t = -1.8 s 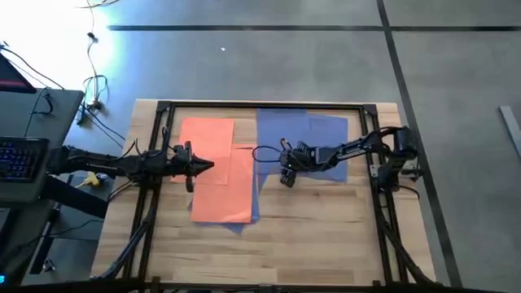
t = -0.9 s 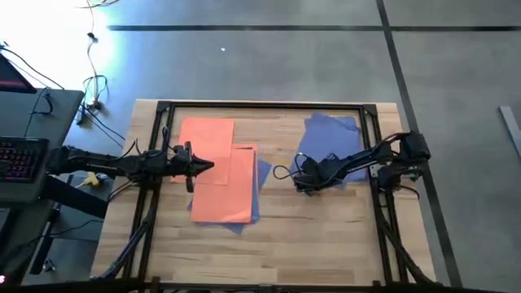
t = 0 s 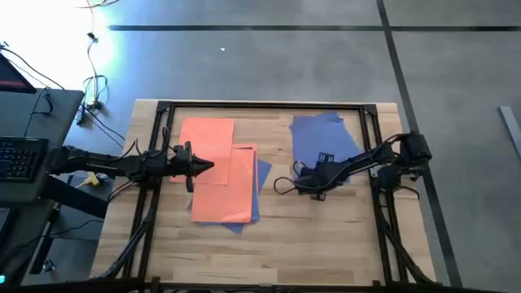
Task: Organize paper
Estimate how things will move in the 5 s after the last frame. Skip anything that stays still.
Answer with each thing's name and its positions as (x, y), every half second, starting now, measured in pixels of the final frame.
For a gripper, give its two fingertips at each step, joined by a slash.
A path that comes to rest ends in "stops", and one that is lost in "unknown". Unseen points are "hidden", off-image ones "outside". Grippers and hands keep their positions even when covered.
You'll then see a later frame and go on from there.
blue paper sheet: (322, 149) (323, 149) (327, 149) (311, 154) (301, 157) (294, 159) (288, 158) stops
blue paper sheet: (325, 147) (325, 146) (328, 147) (313, 151) (301, 154) (294, 155) (289, 156) stops
left gripper: (214, 163)/(214, 165) (214, 163)/(214, 165) (214, 163)/(214, 165) (214, 163)/(214, 166) (215, 165)/(215, 167) (220, 163)/(220, 166) (242, 174)/(241, 176) (255, 180)/(254, 182) (262, 181)/(261, 184) (265, 181)/(264, 184) (260, 178)/(259, 181)
right gripper: (313, 171)/(314, 169) (318, 169)/(321, 167) (325, 169)/(327, 167) (312, 170)/(313, 168) (307, 163)/(307, 161) (302, 162)/(302, 159) (299, 164)/(299, 162) (302, 166)/(302, 164) (309, 169)/(309, 166) (311, 175)/(311, 173) (314, 179)/(314, 177)

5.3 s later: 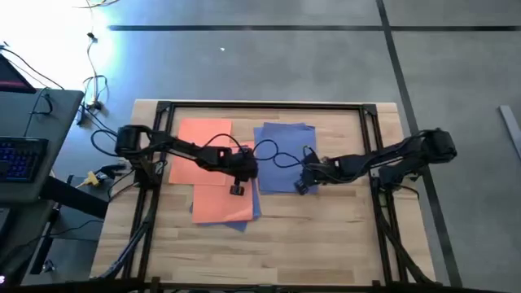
blue paper sheet: (287, 158) (287, 160) (294, 167) stops
blue paper sheet: (286, 157) (287, 160) (293, 165) stops
orange paper sheet: (223, 184) (222, 181) (216, 185) (213, 188) stops
blue paper sheet: (228, 186) (227, 183) (221, 187) (217, 189) stops
orange paper sheet: (227, 179) (225, 177) (221, 182) (218, 184) stops
blue paper sheet: (230, 186) (230, 184) (224, 188) (220, 191) stops
left gripper: (255, 175)/(254, 177) (250, 168)/(249, 170) (244, 175)/(243, 177) (245, 168)/(244, 170) (250, 158)/(250, 161) (257, 153)/(256, 156) (260, 150)/(260, 152) (255, 145)/(254, 147) (253, 141)/(252, 144) stops
right gripper: (312, 178)/(312, 176) (311, 182)/(311, 180) (319, 187)/(319, 185) (321, 175)/(321, 172) (320, 159)/(320, 157) (318, 150)/(318, 147) (316, 144)/(316, 142) (316, 143)/(316, 141) (315, 139)/(315, 137) (312, 135)/(312, 133) (309, 133)/(309, 130)

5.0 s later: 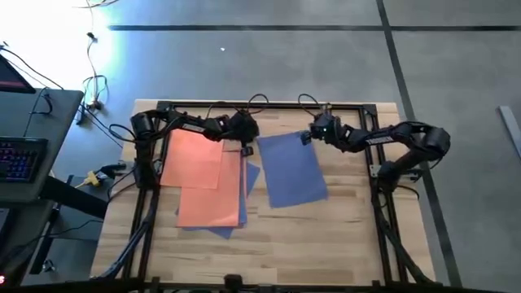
blue paper sheet: (291, 168) (292, 168) (298, 156) (303, 148) (307, 152) (312, 151) stops
blue paper sheet: (291, 168) (292, 168) (298, 156) (303, 148) (307, 152) (312, 151) stops
left gripper: (252, 139)/(252, 142) (243, 132)/(242, 134) (232, 142)/(231, 144) (223, 150)/(222, 152) (219, 151)/(219, 153) (221, 151)/(221, 153) (221, 153)/(220, 155) (216, 164)/(215, 166) (212, 174)/(211, 177) (213, 187)/(212, 190) (217, 201)/(215, 203)
right gripper: (309, 133)/(309, 130) (289, 168)/(289, 166) (296, 157)/(296, 155) (302, 149)/(303, 147) (306, 153)/(307, 150) (310, 152)/(311, 149) (307, 157)/(308, 154) (275, 179)/(277, 173) (243, 201)/(246, 192) (233, 206)/(237, 197) (230, 207)/(234, 198)

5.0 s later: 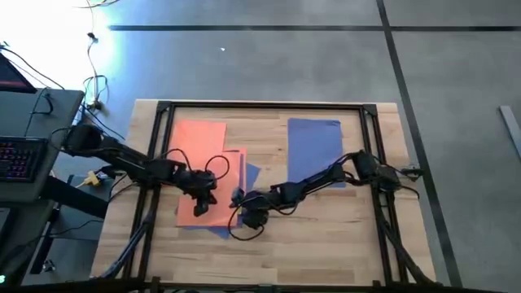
orange paper sheet: (195, 153) (198, 155) (201, 158) (204, 160) stops
orange paper sheet: (211, 189) (215, 191) (220, 192) (224, 195) (229, 199) (234, 203) (220, 172) (207, 141) (208, 149) (214, 157) (213, 155)
blue paper sheet: (216, 190) (220, 191) (223, 193) (226, 194) stops
orange paper sheet: (217, 185) (221, 186) (226, 188) (229, 189) stops
blue paper sheet: (219, 192) (223, 193) (228, 194) stops
left gripper: (217, 201)/(215, 203) (222, 203)/(220, 205) (228, 205)/(226, 207) (229, 203)/(228, 206) (216, 191)/(214, 193) (202, 178)/(201, 181) (191, 168)/(191, 170) (180, 157)/(180, 159) (186, 159)/(185, 162) stops
right gripper: (230, 207)/(234, 198) (233, 209)/(237, 202) (237, 211)/(239, 207) (241, 210)/(242, 207) (243, 191)/(244, 189) (245, 173)/(246, 171) (227, 164)/(227, 161) (208, 154)/(208, 152) (201, 178)/(200, 175) (215, 178)/(214, 176) (217, 179)/(218, 174)

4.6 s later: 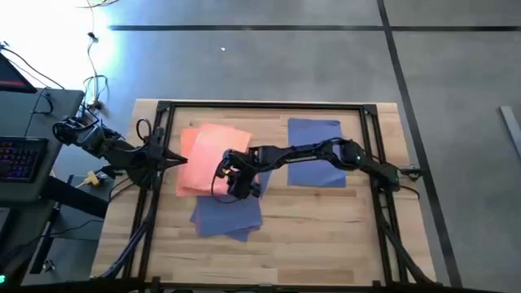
orange paper sheet: (216, 159) (212, 154) (209, 149) (206, 146) stops
left gripper: (188, 160)/(187, 162) (188, 158)/(188, 161) (189, 157)/(188, 160) (189, 156)/(188, 159) (189, 156)/(189, 159) (198, 164)/(197, 167) (206, 177)/(205, 179) (210, 185)/(209, 188) (211, 188)/(210, 190) (212, 189)/(211, 192) (214, 195)/(213, 197)
right gripper: (218, 177)/(217, 174) (217, 179)/(218, 174) (216, 182)/(218, 173) (218, 187)/(220, 176) (230, 205)/(230, 195) (242, 226)/(245, 215) (269, 233)/(279, 225) (295, 223)/(299, 217) (287, 214)/(291, 209) (266, 232)/(275, 226) (260, 228)/(268, 222)

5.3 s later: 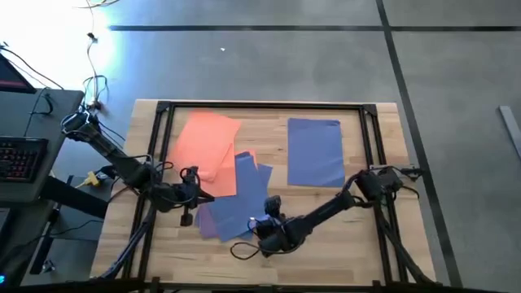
blue paper sheet: (236, 196) (241, 203) (256, 191) (265, 141) (280, 120) (319, 134) (305, 137) (305, 150) (314, 149) (318, 143) (322, 136)
right gripper: (256, 225)/(265, 220) (262, 221)/(264, 218) (271, 183)/(274, 181) (277, 129)/(279, 127) (292, 125)/(294, 123) (317, 150)/(320, 148) (312, 158)/(315, 156) (325, 166)/(327, 165) (336, 164)/(338, 162) (338, 158)/(340, 156) (335, 149)/(337, 147)

